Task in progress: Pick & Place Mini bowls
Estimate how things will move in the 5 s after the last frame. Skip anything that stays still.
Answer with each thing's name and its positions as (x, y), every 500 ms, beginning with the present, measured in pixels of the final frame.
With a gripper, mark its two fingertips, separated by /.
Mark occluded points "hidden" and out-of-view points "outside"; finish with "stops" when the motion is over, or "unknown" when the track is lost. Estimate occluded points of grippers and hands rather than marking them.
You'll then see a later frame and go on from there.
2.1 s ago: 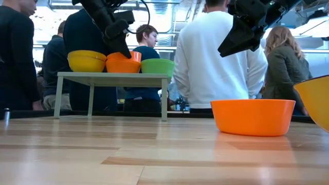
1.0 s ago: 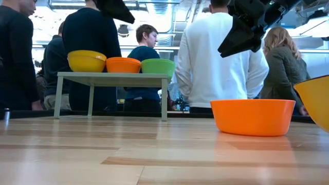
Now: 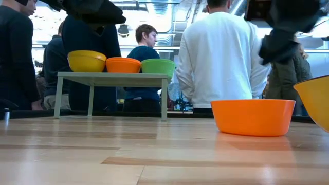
yellow bowl: (320, 101) (320, 101) (320, 102) (295, 90) (248, 66) (209, 48) (205, 51) (196, 47) (188, 47) (184, 53) (157, 45)
robot's left gripper: (126, 15)/(124, 9) (127, 14)/(124, 8) (128, 13)/(125, 7) (130, 2)/outside outside (177, 1)/(169, 2) (182, 41)/(177, 45) (179, 43)/(177, 44) (177, 37)/(177, 37) (175, 39)/(175, 40) (149, 31)/(149, 31)
robot's right gripper: (266, 50)/(262, 62) outside outside outside (239, 55)/(239, 56) (216, 60)/(217, 61) (214, 59)/(215, 60) (196, 50)/(198, 53) (192, 43)/(194, 48) (187, 41)/(193, 54) (192, 42)/(198, 59)

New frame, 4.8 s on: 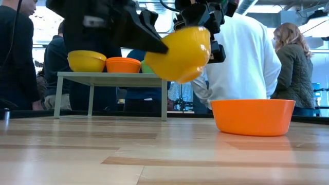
yellow bowl: (179, 54) (124, 31) (109, 11) (97, 20) (85, 33) (90, 41) (93, 53) (89, 53) (89, 56) stops
robot's left gripper: (169, 42)/(168, 42) (113, 11)/(113, 11) outside (98, 9)/(98, 9) (89, 24)/(89, 24) (94, 34)/(94, 34) (97, 46)/(97, 46) (93, 46)/(93, 46) (93, 52)/(93, 52) (95, 50)/(95, 50) (106, 30)/(106, 28)
robot's right gripper: (187, 40)/(193, 57) (213, 52)/(214, 65) (239, 64)/(235, 69) (258, 60)/(254, 61) (232, 40)/(230, 44) (222, 52)/(221, 55) (221, 53)/(220, 56) (222, 53)/(222, 56) (229, 46)/(227, 50) (228, 45)/(226, 49) (224, 49)/(222, 52)

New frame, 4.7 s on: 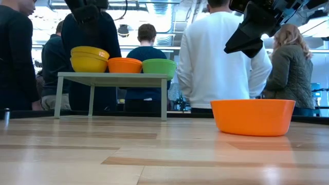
orange bowl: (252, 117) (252, 117) (252, 117) (252, 117) (245, 112) (218, 87) (181, 63) (177, 60) (172, 64) (161, 57) (144, 29)
robot's left gripper: (99, 42)/(100, 42) (116, 16)/(115, 12) outside (110, 19)/(105, 13) (109, 21)/(105, 14) (111, 16)/(107, 9) (135, 6)/outside (162, 26)/(155, 20) (160, 41)/(155, 38) (152, 35)/(152, 35) (141, 12)/(141, 12)
robot's right gripper: (228, 45)/(226, 49) (225, 59)/(223, 63) (228, 56)/(218, 66) (273, 101)/(259, 105) (276, 113)/(267, 113) (244, 85)/(243, 85) (188, 41)/(188, 42) (189, 39)/(189, 40) (183, 44)/(183, 44) (176, 20)/(172, 25) outside

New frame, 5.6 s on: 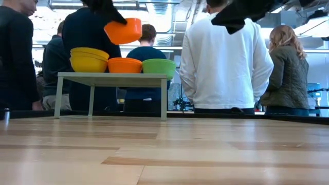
orange bowl: (123, 31) (125, 45) (126, 57) (126, 60) stops
robot's left gripper: (127, 20)/(127, 20) (131, 39)/(131, 39) (131, 54)/(131, 54) (131, 50)/(131, 50) (133, 23)/(133, 20) outside outside outside (136, 9)/(135, 5) stops
robot's right gripper: (216, 17)/(212, 21) (220, 16)/(217, 20) (220, 17)/(217, 21) (226, 11)/(221, 16) (219, 20)/(215, 24) (230, 8)/(224, 14) outside outside outside outside outside

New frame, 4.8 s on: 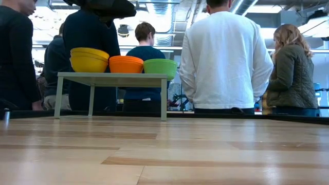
green bowl: hidden hidden hidden (216, 37) (186, 45) (162, 52) (162, 54) (161, 58) (161, 62) (160, 65) (160, 65)
robot's left gripper: (137, 8)/(135, 4) (137, 8)/(135, 4) (137, 8)/(135, 4) (126, 9)/(123, 5) (112, 10)/(107, 5) (112, 10)/(107, 5) (112, 11)/(107, 6) (112, 11)/(107, 5) (112, 10)/(107, 5) outside outside
robot's right gripper: outside outside outside (200, 11)/(199, 11) (167, 30)/(167, 30) (167, 52)/(167, 52) (166, 53)/(166, 53) (166, 53)/(165, 52) (156, 23)/(156, 23) outside outside

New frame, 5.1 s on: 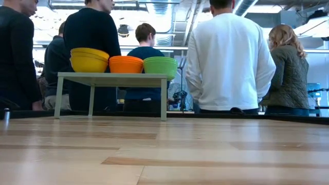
robot's left gripper: outside outside outside outside (77, 4)/outside (77, 8)/(74, 4) (78, 15)/(75, 11) (79, 26)/(76, 23) (80, 31)/(77, 28) stops
robot's right gripper: outside outside outside/(262, 2) (273, 13)/(267, 18) (266, 24)/(261, 28) (259, 36)/(255, 40) (259, 38)/(255, 42) stops

